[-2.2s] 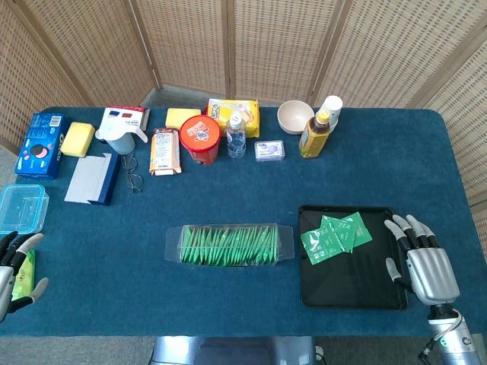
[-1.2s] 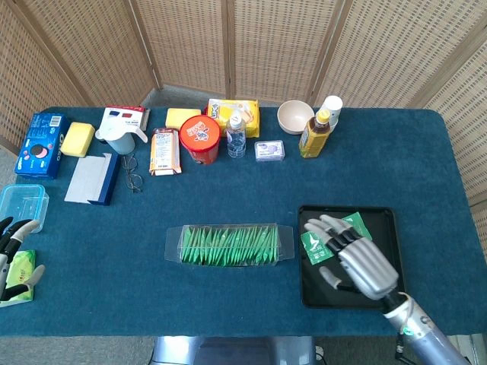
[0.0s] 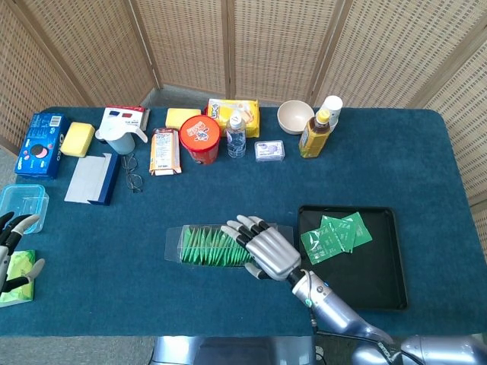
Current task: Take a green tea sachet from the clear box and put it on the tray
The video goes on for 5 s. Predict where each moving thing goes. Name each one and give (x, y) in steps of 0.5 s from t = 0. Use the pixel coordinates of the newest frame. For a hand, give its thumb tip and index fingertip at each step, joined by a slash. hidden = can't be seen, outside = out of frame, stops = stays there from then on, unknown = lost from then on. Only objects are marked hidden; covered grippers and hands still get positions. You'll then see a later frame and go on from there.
clear plastic box with hinged lid: (229, 245) (229, 245) (229, 245) (229, 240) (229, 238) (229, 233) (229, 231) (230, 229) stops
right robot hand: (247, 265)/(222, 227) (244, 247)/(221, 208) (247, 226)/(226, 186) (247, 217)/(239, 208) (247, 213)/(243, 211) (247, 208)/(242, 205) (248, 205)/(239, 196) (247, 204)/(228, 175) (246, 210)/(225, 172) (250, 230)/(224, 192) (256, 255)/(226, 228)

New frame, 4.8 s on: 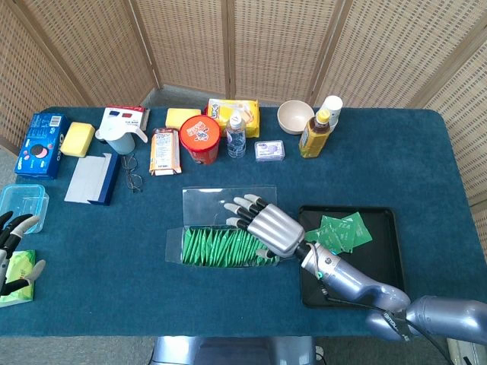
right robot hand: (257, 252)/(227, 222) (254, 259)/(224, 237) (247, 258)/(221, 239) (243, 257)/(213, 236) (238, 255)/(208, 233) (241, 253)/(219, 237) (237, 254)/(214, 240) (232, 252)/(207, 237) (232, 250)/(209, 236) (230, 249)/(211, 237) (227, 248)/(213, 240)

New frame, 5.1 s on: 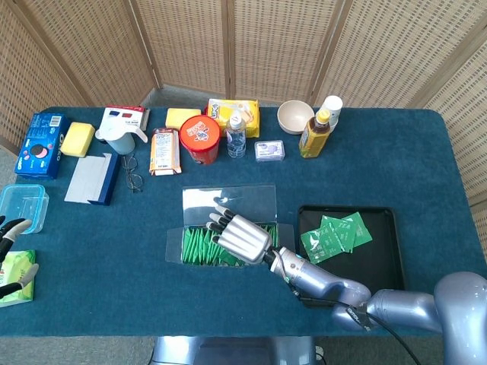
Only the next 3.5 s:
green tea sachet: (228, 249) (228, 248) (236, 242) (268, 231) (322, 228) (326, 234) (314, 243) (314, 243)
left robot hand: (37, 265)/(30, 221) (37, 265)/(30, 221) (39, 264)/(33, 221) (42, 266)/(37, 222) (43, 267)/(38, 222) (42, 269)/(36, 224) (40, 273)/(34, 229) (34, 286)/(28, 244)
right robot hand: (227, 248)/(214, 240) (226, 246)/(212, 238) (236, 239)/(224, 230) (270, 225)/(263, 218) (325, 219)/(320, 212) (337, 223)/(328, 212) (352, 227)/(340, 201) (386, 243)/(380, 213)

